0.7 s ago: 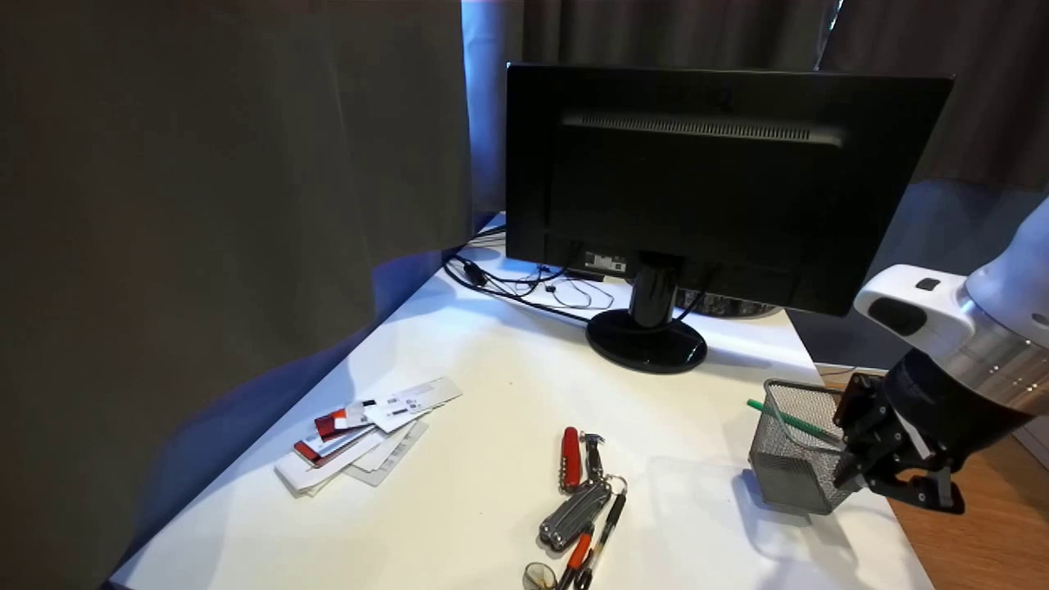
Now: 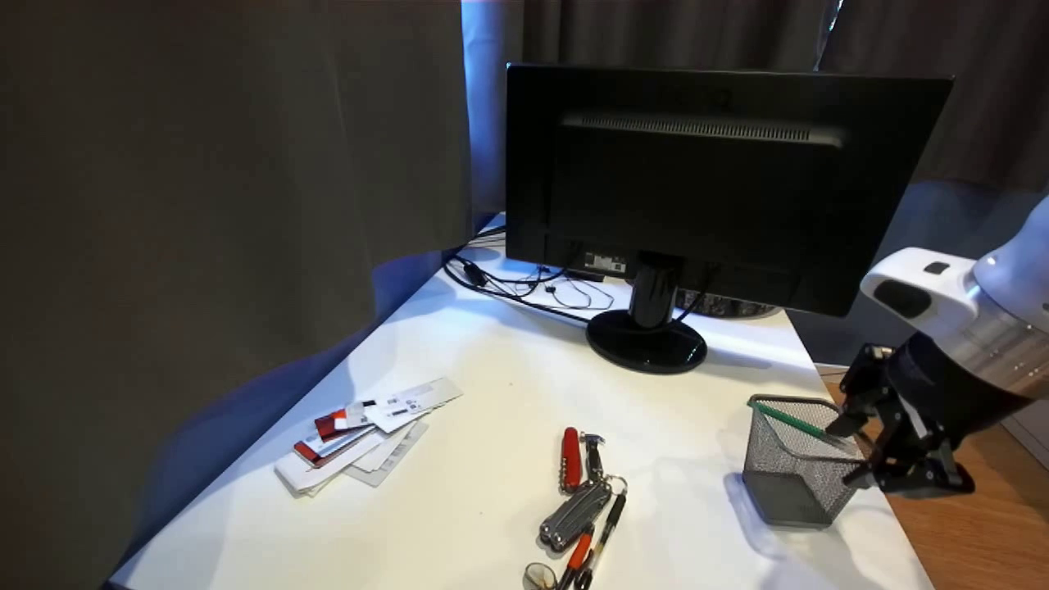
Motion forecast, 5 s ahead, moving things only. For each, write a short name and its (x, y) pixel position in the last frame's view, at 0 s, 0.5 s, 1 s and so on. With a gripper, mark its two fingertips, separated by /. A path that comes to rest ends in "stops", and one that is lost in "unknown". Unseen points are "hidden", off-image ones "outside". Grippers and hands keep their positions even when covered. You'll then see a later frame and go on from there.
green pen: (800, 426) (800, 426) (800, 426) (800, 426) (800, 426) (800, 426) (800, 426) (800, 426) (800, 426) (799, 419) (799, 393)
gripper: (835, 435)/(852, 480) (866, 351)/(878, 421) (896, 343)/(896, 408) (892, 334)/(891, 398) (843, 277)/(832, 328) (809, 323)/(797, 366) (784, 348)/(770, 384) (771, 367)/(756, 399) (758, 384)/(750, 401) (760, 395)/(756, 406) (760, 401)/(759, 405)

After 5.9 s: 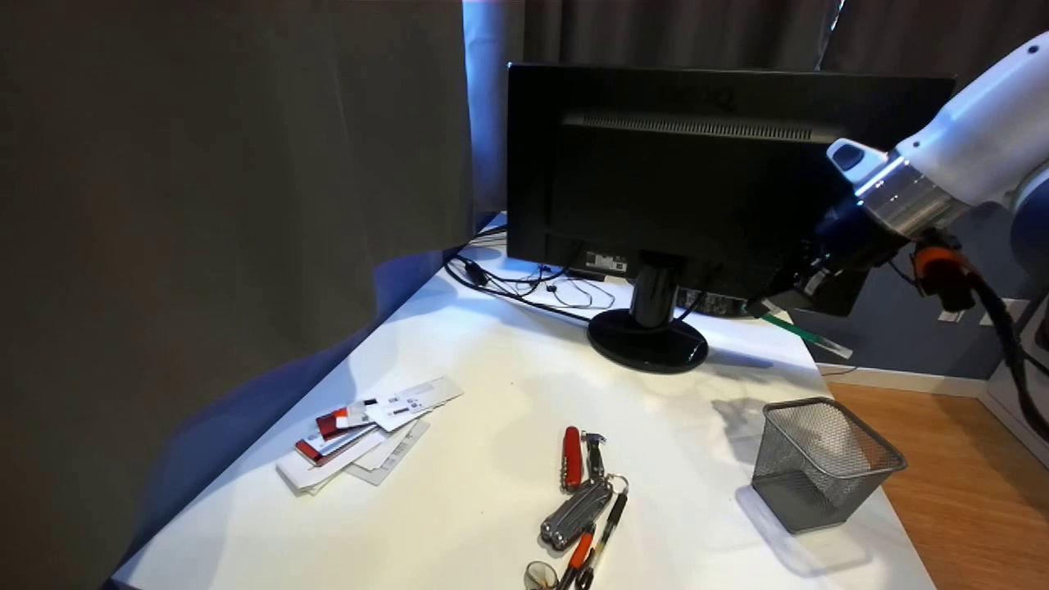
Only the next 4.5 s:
green pen: (800, 331) (807, 328) (814, 338) (820, 369) (822, 398) (812, 421) (802, 445) (797, 457) stops
gripper: (751, 310)/(750, 314) (758, 293)/(757, 298) (788, 296)/(789, 301) (805, 338)/(809, 343) (784, 353)/(787, 358) (770, 358)/(779, 378) (781, 325)/(798, 366) (801, 313)/(825, 358) (825, 337)/(851, 392) (833, 322)/(859, 378)

